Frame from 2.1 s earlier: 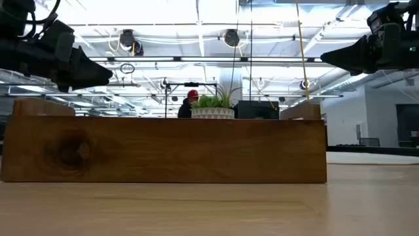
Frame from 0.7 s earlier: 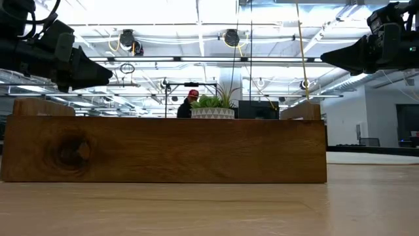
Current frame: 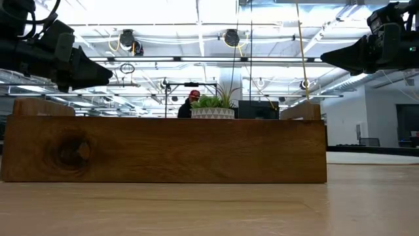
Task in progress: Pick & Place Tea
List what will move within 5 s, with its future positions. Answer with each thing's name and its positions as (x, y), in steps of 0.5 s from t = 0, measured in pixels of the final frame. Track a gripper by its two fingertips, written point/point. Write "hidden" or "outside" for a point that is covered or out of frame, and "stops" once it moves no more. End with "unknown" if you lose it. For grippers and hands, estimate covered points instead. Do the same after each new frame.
robot's right gripper: (318, 56)/(318, 56) (318, 56)/(318, 56) (318, 56)/(318, 56) (318, 56)/(318, 56) (318, 56)/(318, 56) (318, 54)/(318, 54) (316, 54)/(316, 54) (266, 107)/(270, 109) (228, 132)/(236, 140) (222, 130)/(229, 138) (226, 140)/(234, 146)

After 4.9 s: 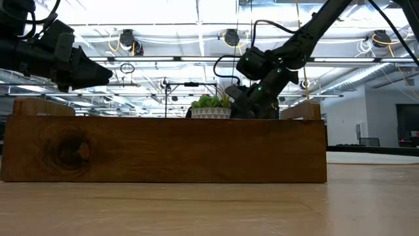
mango tea packet: hidden hidden hidden hidden hidden hidden (201, 93) (184, 68) (166, 43) (180, 56) (188, 43)
robot's right gripper: (226, 135)/(234, 140) (217, 146)/(225, 154) (218, 143)/(226, 152) (218, 137)/(225, 146) (223, 142)/(226, 146) (216, 137)/(216, 137) (215, 83)/(215, 83) (223, 54)/(223, 54) (185, 15)/(185, 15) (194, 32)/(194, 32) (203, 20)/(203, 20)

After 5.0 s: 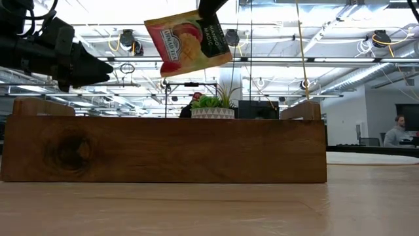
mango tea packet: (188, 43) (200, 51) (190, 48) (189, 51) (188, 49) (187, 47) (189, 50) (166, 53) (121, 33) (103, 59) (115, 84)
robot's left gripper: (112, 76)/(115, 69) (113, 79)/(115, 64) (117, 97)/(118, 78) (149, 39)/(130, 10) (192, 24)/outside (204, 47)/(196, 21) (209, 41)/(205, 26) (178, 35)/(178, 35) outside (104, 19)/(104, 19) (122, 68)/(122, 68)
robot's right gripper: (203, 20)/(203, 20) (213, 28)/(213, 28) (204, 25)/(204, 25) (201, 30)/(201, 30) (202, 26)/(202, 26) (201, 25)/(201, 25) (202, 27)/(202, 27) (216, 25)/(216, 25) (209, 6)/(209, 6) (202, 4)/(202, 4) (201, 3)/(201, 3)

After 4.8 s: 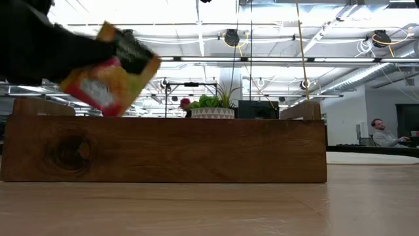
mango tea packet: (110, 72) (122, 102) (125, 114) (125, 114) (126, 115) (126, 116) (128, 127) (124, 129) (122, 129) (122, 130) (129, 138)
wooden box: (165, 147) (179, 147) (192, 147) stops
robot's left gripper: (114, 49)/(114, 49) (126, 83)/(125, 82) (131, 82)/(124, 78) (131, 56)/(113, 52) (131, 86)/(113, 74) (141, 91)/(130, 80) (132, 91)/(131, 90) (129, 103)/(115, 94) (130, 103)/(106, 83) (140, 118)/(119, 100) (144, 107)/(141, 104)
robot's right gripper: (201, 4)/(201, 4) (201, 3)/(201, 3) (201, 3)/(201, 3) (204, 1)/(204, 1) (209, 2)/(209, 2) (208, 2)/(208, 2) (209, 2)/(209, 2) (209, 2)/(209, 2) (213, 4)/(213, 4) stops

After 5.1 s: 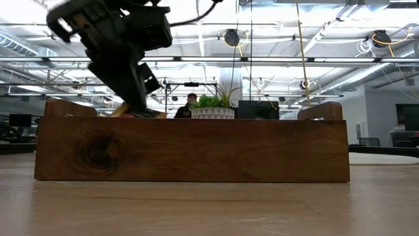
mango tea packet: (130, 140) (128, 94) (124, 110) (129, 123) (131, 121) (129, 126) stops
robot's left gripper: (145, 109)/(145, 108) (136, 58)/(136, 58) (126, 77)/(126, 77) (136, 91)/(136, 91) (135, 87)/(134, 87) (136, 77)/(131, 78) (133, 31)/(117, 24) (123, 7)/outside (138, 26)/(129, 23) (130, 18)/(124, 12) (130, 12)/(127, 4)
robot's right gripper: (213, 4)/(213, 4) outside outside outside outside outside outside outside (262, 46)/(262, 46) (243, 81)/(244, 81) (219, 131)/(221, 128)

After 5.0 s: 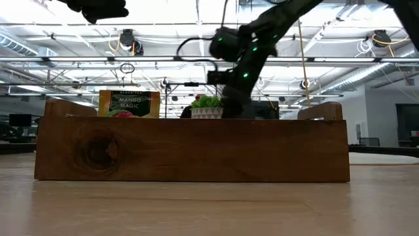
succulent in patterned pot: (213, 115) (213, 115) (213, 115) (213, 115) (218, 113) (224, 113) (231, 115) stops
robot's left gripper: (130, 12)/(127, 4) (130, 12)/(127, 4) (130, 12)/(127, 4) (130, 12)/(127, 4) (130, 12)/(127, 4) (130, 12)/(127, 4) (130, 12)/(127, 4) (133, 3)/outside (146, 20)/(150, 11) (199, 110)/(202, 108) (210, 134)/(210, 140)
robot's right gripper: (219, 131)/(221, 128) (213, 139)/(215, 138) (176, 60)/(177, 61) (205, 125)/(205, 125) (205, 125)/(205, 125) (211, 130)/(211, 130) (209, 105)/(209, 105) (250, 38)/(250, 38) (286, 34)/(286, 34) (290, 47)/(290, 47) (291, 51)/(291, 51)

